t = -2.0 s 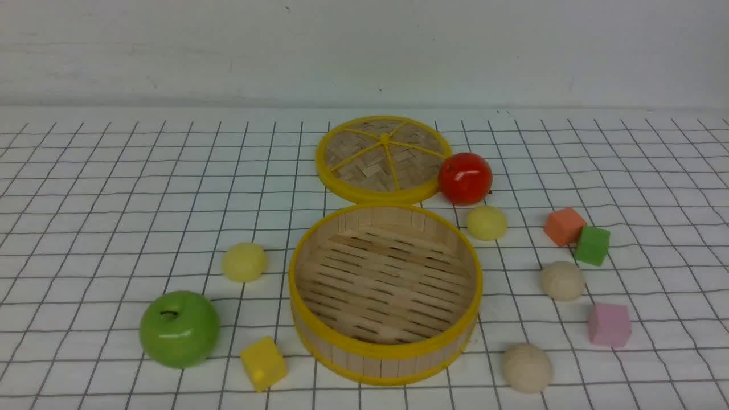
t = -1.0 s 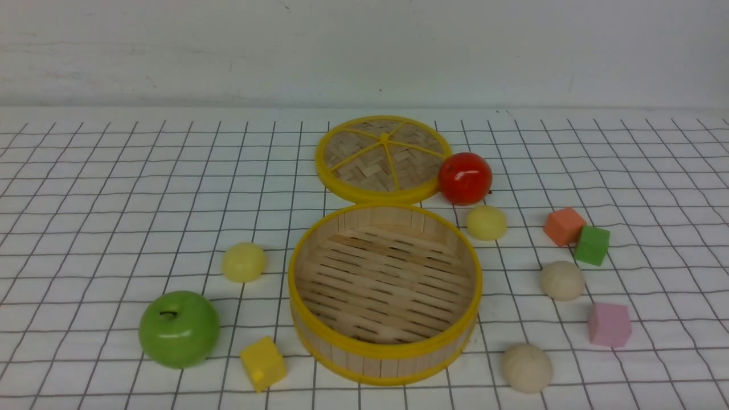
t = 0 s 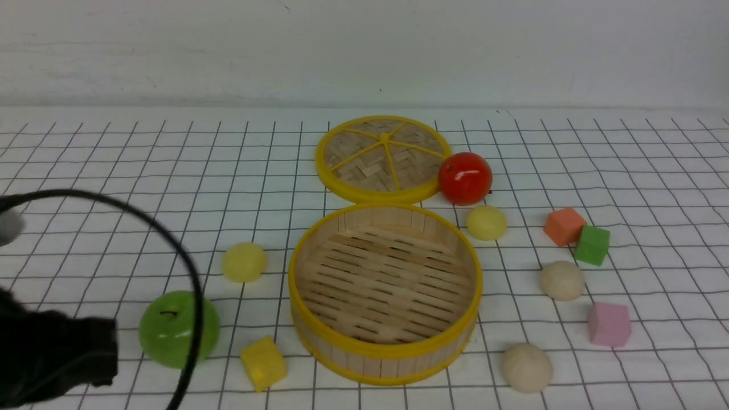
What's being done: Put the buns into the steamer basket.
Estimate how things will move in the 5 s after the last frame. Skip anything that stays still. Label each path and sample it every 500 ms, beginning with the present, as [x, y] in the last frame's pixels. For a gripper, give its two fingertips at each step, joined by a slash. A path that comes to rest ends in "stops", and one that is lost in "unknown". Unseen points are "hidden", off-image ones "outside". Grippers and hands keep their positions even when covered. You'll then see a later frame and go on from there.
yellow bun: [244, 262] [244, 262] [244, 262] [267, 250] [297, 235] [314, 236] [324, 248] [331, 257] stops
robot's left gripper: [105, 362]/[105, 362] [225, 262]/[225, 262] [226, 240]/[244, 243] [233, 252]/[254, 256] [244, 231]/[244, 231] [337, 237]/[341, 238] [310, 227]/[362, 240] [235, 175]/[235, 175] [64, 369]/[64, 369] outside outside
robot's right gripper: outside outside outside outside outside outside outside outside outside outside [549, 357]/[568, 354]

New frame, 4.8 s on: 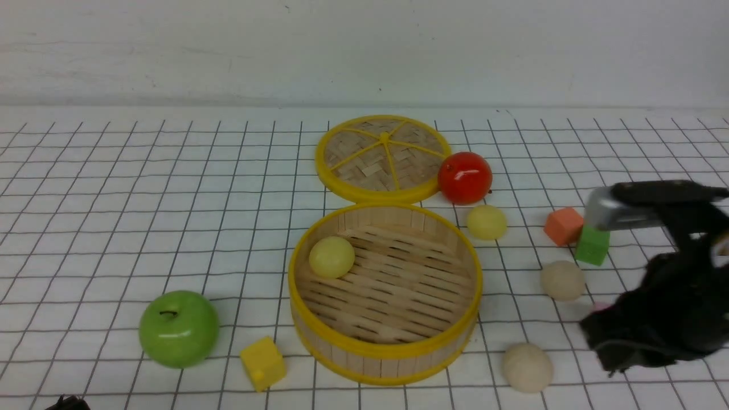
white bun: [527, 368] [527, 368] [526, 369] [529, 367] [483, 326] [425, 276] [389, 247] [384, 249] stops
robot's right gripper: [601, 357]/[610, 355] [514, 354]/[548, 348] [514, 361]/[538, 356] [536, 354]/[537, 354] [550, 322]/[550, 321] [451, 233]/[452, 233] [392, 244]/[397, 243] [442, 205]/[473, 199] [489, 204]/[510, 201] [478, 210]/[499, 209] [488, 215]/[491, 214]

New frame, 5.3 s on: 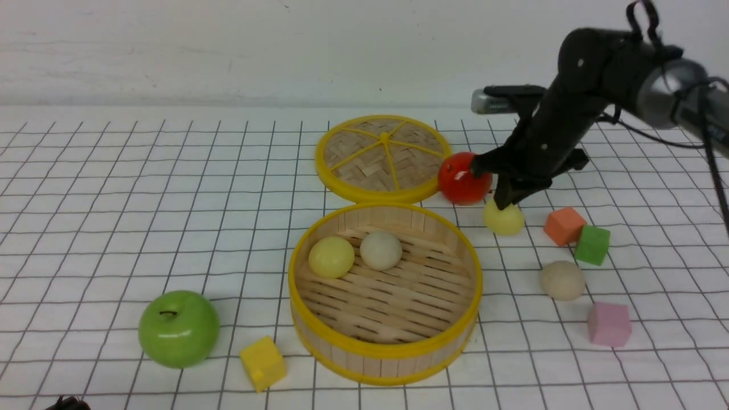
yellow bun: [503, 216] [413, 273] [371, 304] stops
white bun: [562, 280] [562, 280] [562, 280] [562, 280] [562, 280] [562, 280] [562, 279] [545, 258] [493, 262] [427, 293] [413, 300]
robot's right gripper: [502, 199]/[503, 199] [411, 252]/[413, 251] [353, 299]/[378, 286] [504, 255]/[529, 243] [577, 266]/[604, 267] [552, 265]/[579, 268] [560, 267]/[570, 268] [568, 253]/[570, 253] [453, 241]/[456, 241] [397, 278]/[433, 274] [574, 268]/[581, 266]

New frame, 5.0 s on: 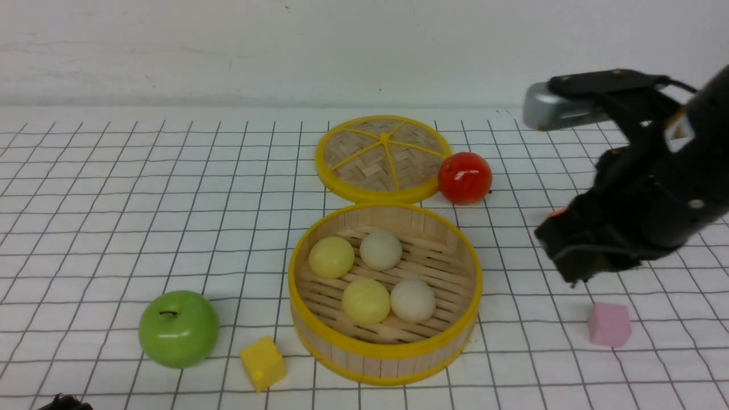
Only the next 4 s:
robot's left gripper: outside outside outside outside [39, 374]/[57, 382] outside stops
robot's right gripper: [560, 268]/[570, 264] [715, 274]/[715, 274] outside outside stops

